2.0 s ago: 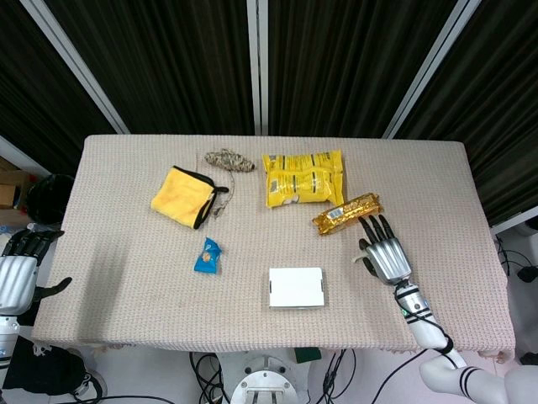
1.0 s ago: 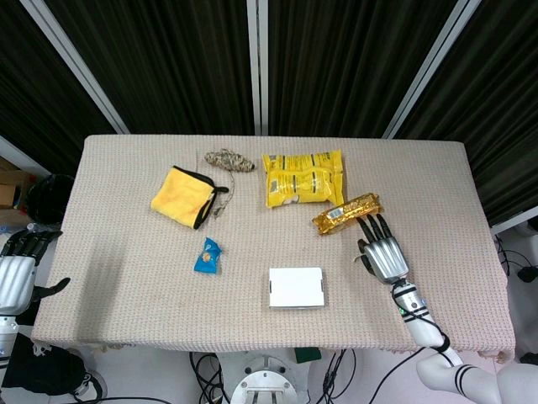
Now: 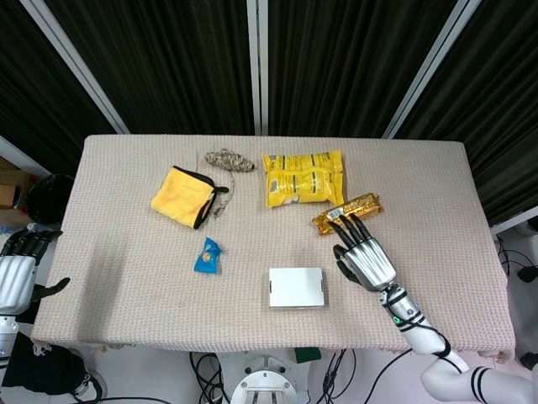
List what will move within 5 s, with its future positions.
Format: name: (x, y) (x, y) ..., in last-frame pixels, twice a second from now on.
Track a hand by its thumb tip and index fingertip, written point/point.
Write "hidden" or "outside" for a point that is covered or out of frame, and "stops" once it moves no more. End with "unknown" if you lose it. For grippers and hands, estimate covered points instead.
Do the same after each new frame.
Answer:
pale green sticky note: (338, 262) (318, 283) (305, 291) (298, 291) (295, 290) (295, 290) (295, 290) (295, 290) hidden hidden hidden
right robot hand: (337, 246)/(329, 221) (314, 267)/(302, 245) (299, 274)/(286, 253) (291, 274)/(279, 254) (284, 270)/(277, 250) (291, 274)/(278, 251) (290, 281)/(275, 259) (287, 286)/(272, 265) stops

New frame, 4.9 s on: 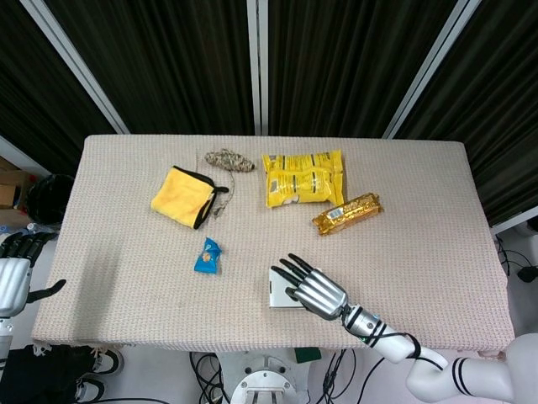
right robot hand: (287, 288)/(271, 267) (285, 288)/(269, 266) (284, 288)/(268, 267) (286, 288)/(271, 267) (288, 288)/(273, 266) (289, 288)/(273, 267) (289, 286)/(273, 264) (288, 286)/(272, 264) (287, 285)/(272, 264) (287, 283)/(272, 261) (287, 278)/(273, 256)

